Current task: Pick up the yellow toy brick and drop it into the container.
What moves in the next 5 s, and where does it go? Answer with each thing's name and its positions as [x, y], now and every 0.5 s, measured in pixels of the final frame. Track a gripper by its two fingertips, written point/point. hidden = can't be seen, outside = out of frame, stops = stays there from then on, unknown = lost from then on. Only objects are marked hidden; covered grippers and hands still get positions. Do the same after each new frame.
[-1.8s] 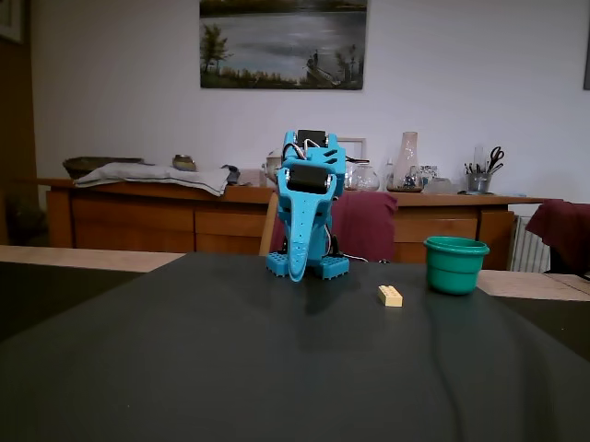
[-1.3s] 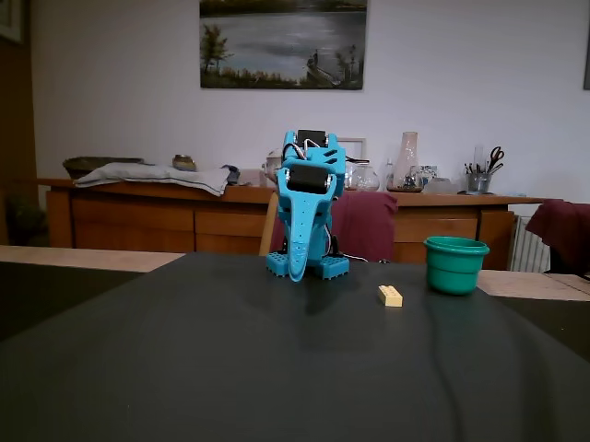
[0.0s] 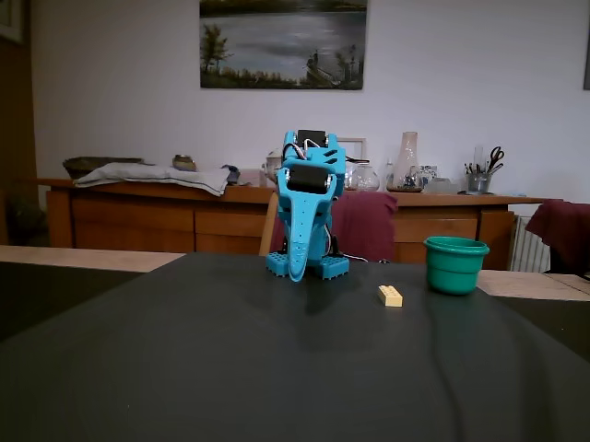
gripper: [297, 277]/[297, 277] [297, 277]/[297, 277] [297, 276]/[297, 276] [336, 196]/[336, 196] [378, 202]/[378, 202] [403, 229]/[403, 229] [397, 264]/[397, 264] [396, 277]/[419, 272] [386, 293]/[415, 287] [374, 301]/[402, 297] [373, 299]/[381, 297]

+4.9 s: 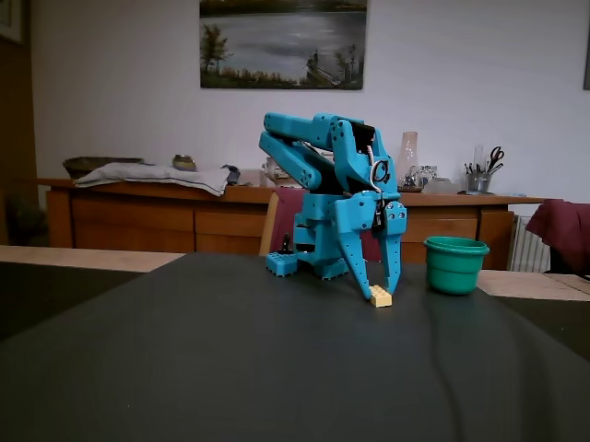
yellow toy brick: [380, 296] [399, 274] [432, 210] [445, 203] [454, 203] [457, 210] hidden hidden hidden hidden hidden
gripper: [373, 299]/[381, 298] [390, 278]/[398, 276] [421, 213]/[428, 211] [442, 205]/[448, 202] [449, 208]/[454, 205] [450, 213]/[458, 207] [450, 215]/[452, 214] [384, 161]/[385, 161] [305, 175]/[305, 175] [282, 253]/[282, 253] [285, 276]/[285, 276]

